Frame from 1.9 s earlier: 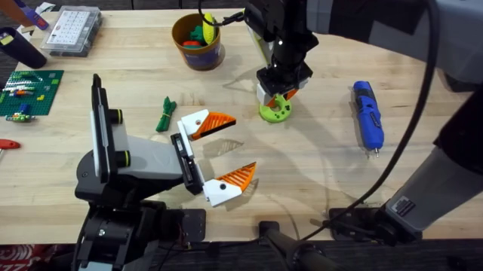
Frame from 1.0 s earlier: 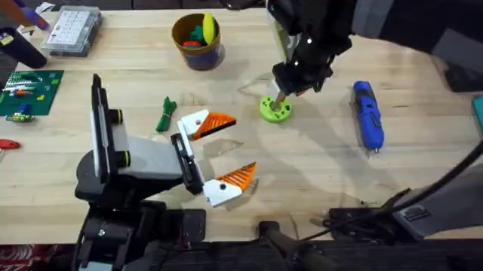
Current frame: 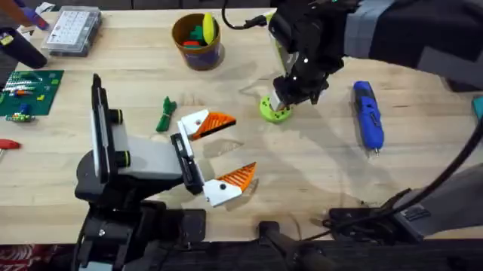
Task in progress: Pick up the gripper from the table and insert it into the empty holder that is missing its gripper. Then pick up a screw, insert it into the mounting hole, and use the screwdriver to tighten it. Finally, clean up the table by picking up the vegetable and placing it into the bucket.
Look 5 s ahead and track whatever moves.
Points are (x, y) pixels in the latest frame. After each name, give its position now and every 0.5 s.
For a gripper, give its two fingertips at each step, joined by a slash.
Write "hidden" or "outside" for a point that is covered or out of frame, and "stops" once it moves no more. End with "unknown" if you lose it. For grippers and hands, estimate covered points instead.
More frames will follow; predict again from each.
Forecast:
small black screw: (288, 108) (288, 108) (288, 108) (288, 108) (288, 108) (288, 108) (288, 108) (288, 108) (288, 108) (290, 97) (293, 82)
robot's right gripper: (283, 107)/(294, 102) (284, 108)/(295, 103) (282, 106)/(293, 102) (281, 107)/(292, 103) (282, 108)/(292, 104) (282, 109)/(293, 104) (284, 108)/(291, 105) (287, 107)/(288, 106) (288, 107)/(288, 107) (288, 107)/(288, 107) (293, 88)/(293, 88)

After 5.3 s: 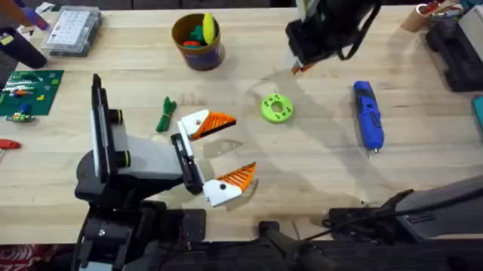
robot's right gripper: (297, 67)/(297, 67) (275, 50)/(275, 50) (238, 70)/(238, 70) (228, 95)/(228, 95) (222, 102)/(222, 102) (221, 101)/(221, 101) (213, 90)/(213, 90) (200, 103)/(200, 103) (199, 110)/(199, 110) (199, 115)/(199, 115) (196, 115)/(196, 115)

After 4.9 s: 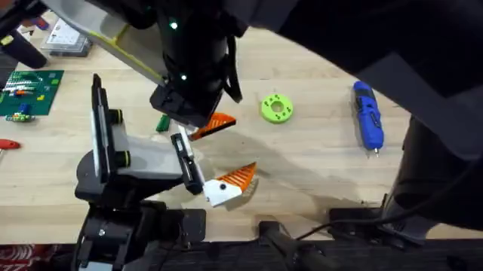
robot's right gripper: (196, 115)/(196, 115) (198, 116)/(198, 116) (196, 115)/(196, 115) (198, 118)/(198, 118) (198, 119)/(198, 119) (198, 120)/(198, 120) (198, 120)/(198, 120) (198, 122)/(198, 122) (198, 121)/(198, 121) (198, 121)/(198, 121) (195, 136)/(216, 95)

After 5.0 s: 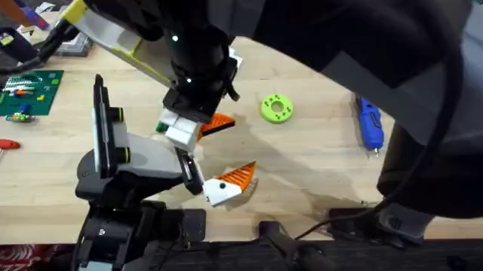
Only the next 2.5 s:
robot's right gripper: (195, 136)/(216, 95) (195, 135)/(216, 94) (189, 120)/(217, 76) (217, 76)/(256, 40) (254, 81)/(298, 52) (279, 95)/(325, 76)

